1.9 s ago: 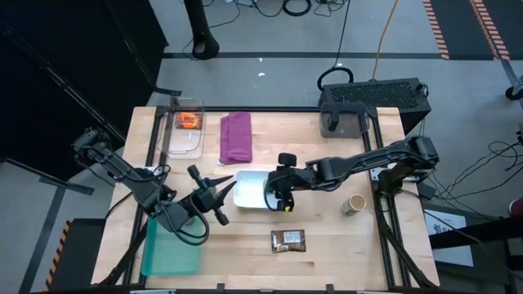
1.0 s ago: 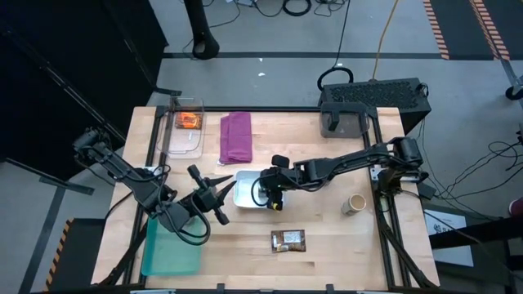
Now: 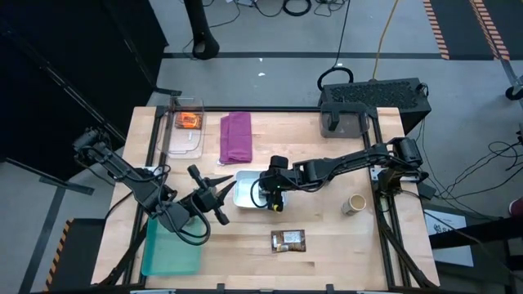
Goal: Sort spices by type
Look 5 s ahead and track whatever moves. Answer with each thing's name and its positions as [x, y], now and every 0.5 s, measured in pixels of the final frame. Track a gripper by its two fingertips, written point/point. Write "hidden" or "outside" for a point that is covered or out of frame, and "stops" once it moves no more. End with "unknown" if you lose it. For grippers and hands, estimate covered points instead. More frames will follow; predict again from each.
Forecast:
robot's left gripper: [234, 176]/[237, 181] [234, 176]/[237, 181] [234, 176]/[237, 181] [235, 178]/[238, 183] [235, 177]/[238, 183] [239, 185]/[241, 191] [251, 174]/[253, 179] [251, 166]/[253, 172] [252, 163]/[254, 169] [278, 176]/[279, 182] [288, 182]/[289, 188]
robot's right gripper: [261, 193]/[263, 178] [260, 191]/[261, 175] [294, 186]/[295, 168] [316, 192]/[320, 175] [318, 184]/[324, 168] [320, 175]/[327, 158] [326, 173]/[334, 160] [335, 179]/[346, 170] [355, 178]/[369, 170] [340, 170]/[349, 161] [336, 158]/[345, 151]

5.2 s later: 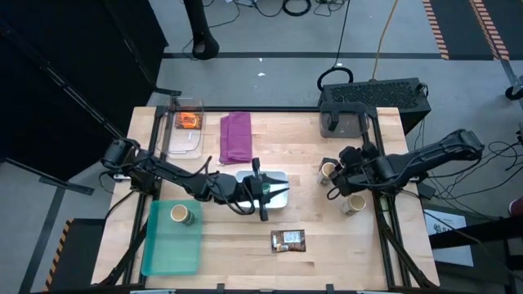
paper cup: [327, 174] [325, 175] [322, 187] [320, 195] stops
robot's left gripper: [288, 182]/[289, 188] [288, 184]/[289, 190] [288, 184]/[289, 190] [288, 188]/[289, 194] [290, 196]/[291, 202] [307, 207]/[307, 213] [320, 219]/[320, 225] [322, 214]/[323, 221] [323, 190]/[326, 208] [324, 187]/[327, 206] [321, 179]/[327, 202]
robot's right gripper: [334, 159]/[343, 152] [327, 169]/[334, 162] [324, 182]/[331, 175] [320, 189]/[326, 181] [317, 189]/[321, 179] [327, 195]/[330, 184] [334, 182]/[340, 172] [340, 187]/[345, 177] [339, 186]/[344, 176] [339, 183]/[344, 173] [340, 176]/[345, 166]

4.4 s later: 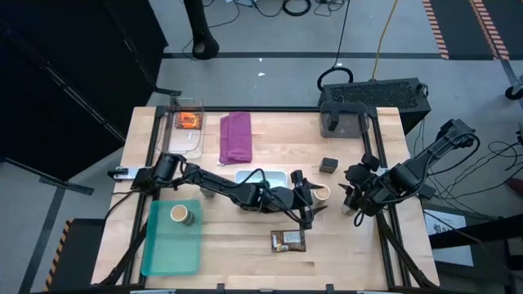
robot's right gripper: [339, 183]/[344, 173] [340, 179]/[345, 168] [341, 169]/[347, 159] stops

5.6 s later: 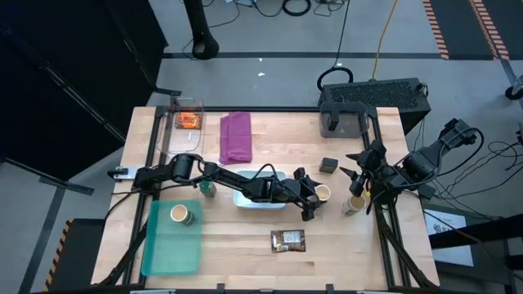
paper cup: [320, 195] [308, 201] [266, 213] [214, 231] [185, 247] [180, 248] [178, 249] [178, 245] [182, 239] [183, 235] [185, 229]
robot's left gripper: [323, 185]/[326, 201] [327, 187]/[329, 205] [267, 212]/[271, 233] [212, 221]/[220, 239] [184, 235]/[189, 254] [180, 237]/[185, 257] [179, 237]/[184, 257] [174, 241]/[178, 260] [181, 230]/[187, 247] [183, 226]/[189, 243] [184, 217]/[191, 233]
robot's right gripper: [340, 167]/[346, 157] [340, 167]/[346, 157] [339, 168]/[345, 157] [330, 167]/[336, 156] [321, 167]/[326, 155] [316, 168]/[321, 157] stops

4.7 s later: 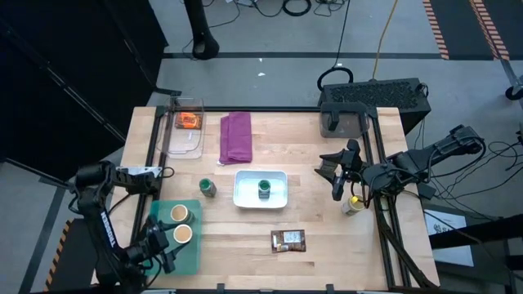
paper cup: [183, 234] [186, 225] [183, 223] [181, 225] [183, 228] [183, 229] [184, 229] stops
robot's left gripper: [183, 224]/[189, 241] [185, 215]/[192, 231] [183, 213]/[189, 230] [180, 216]/[186, 232] [183, 220]/[188, 236] [183, 221]/[188, 237] [183, 223]/[189, 238] stops

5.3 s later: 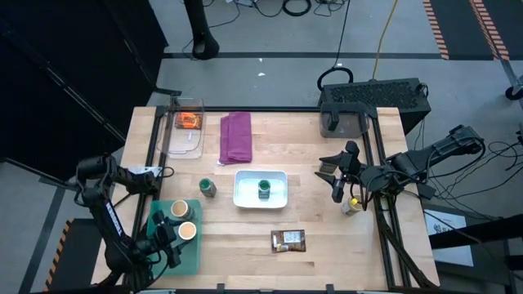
robot's left gripper: [187, 222]/[193, 238] [187, 220]/[195, 238] [187, 222]/[194, 240] [186, 224]/[193, 242] [181, 226]/[189, 243] [175, 235]/[183, 252] [186, 234]/[193, 252] [181, 210]/[195, 223] [179, 207]/[183, 210] [182, 204]/[182, 204] [182, 206]/[183, 206]

